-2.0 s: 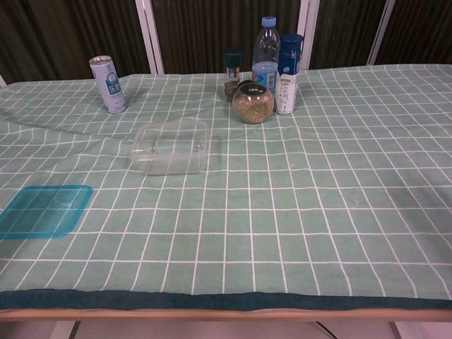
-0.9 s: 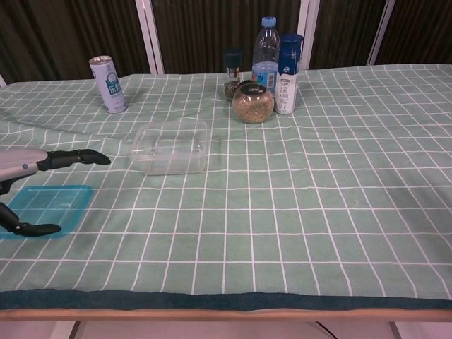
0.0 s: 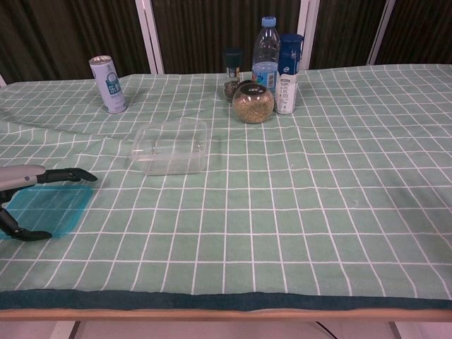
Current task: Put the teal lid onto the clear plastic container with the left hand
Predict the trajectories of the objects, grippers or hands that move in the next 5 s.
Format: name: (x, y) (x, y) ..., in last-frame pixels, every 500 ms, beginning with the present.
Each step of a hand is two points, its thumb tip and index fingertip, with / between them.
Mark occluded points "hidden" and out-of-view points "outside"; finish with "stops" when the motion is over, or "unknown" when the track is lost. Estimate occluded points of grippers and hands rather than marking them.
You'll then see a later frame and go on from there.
teal plastic lid: (42, 210) (42, 210) (40, 209) (41, 210) (40, 209) (42, 181) (78, 137) (129, 117) (155, 118) (166, 127) (171, 134)
left robot hand: (52, 235)/(97, 179) (49, 239)/(93, 184) (47, 238)/(90, 184) (48, 240)/(90, 184) (45, 237)/(89, 186) (47, 206)/(89, 156) (87, 162)/(125, 114) (143, 140)/(172, 98) (175, 136)/(193, 101) (187, 144)/(202, 110) (193, 154)/(209, 119)

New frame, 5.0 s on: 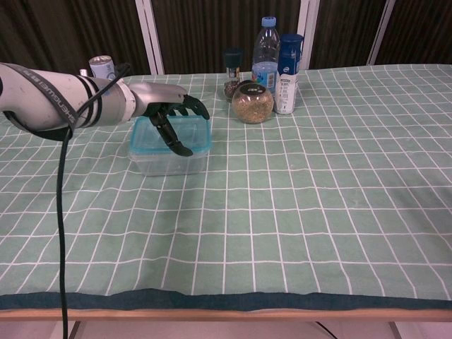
teal plastic lid: (171, 134) (173, 138) (171, 138) (168, 138) (169, 138) (169, 138) (169, 139) (167, 140) (164, 141) (160, 141) (160, 143)
clear plastic container: (170, 148) (172, 147) (171, 148) (170, 148) (170, 147) (170, 147) (170, 147) (168, 148) (165, 149) (162, 150) (161, 151)
left robot hand: (193, 154)/(209, 119) (193, 159)/(212, 124) (189, 160)/(210, 124) (186, 158)/(208, 124) (187, 159)/(209, 124) (188, 159)/(210, 125) (187, 161)/(209, 126) (184, 161)/(206, 127) (181, 162)/(203, 127) (176, 166)/(200, 124) (173, 165)/(198, 123)

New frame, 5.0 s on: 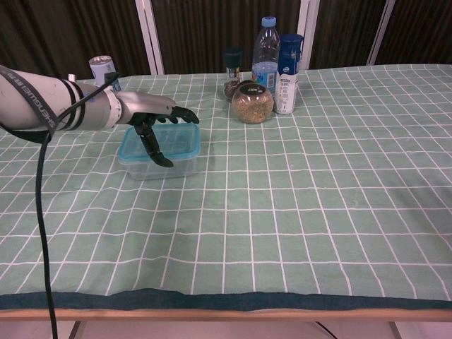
left robot hand: (173, 165)/(198, 123) (169, 157)/(202, 107) (139, 153)/(170, 119) (140, 160)/(171, 126) (140, 159)/(171, 126) (140, 162)/(171, 129) (141, 161)/(174, 127) (142, 150)/(179, 113) (136, 168)/(174, 132) (136, 172)/(174, 137) (136, 175)/(175, 139)

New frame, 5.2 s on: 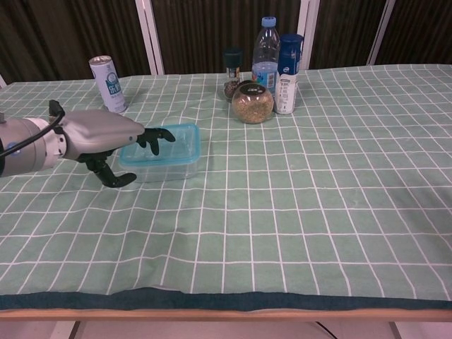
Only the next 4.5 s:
left robot hand: (136, 176)/(175, 141) (136, 178)/(174, 142) (136, 179)/(174, 143) (135, 178)/(174, 142) (137, 176)/(176, 141) (129, 172)/(169, 136) (125, 174)/(165, 139) (126, 178)/(166, 142) (126, 160)/(166, 122) (59, 146)/(98, 90)

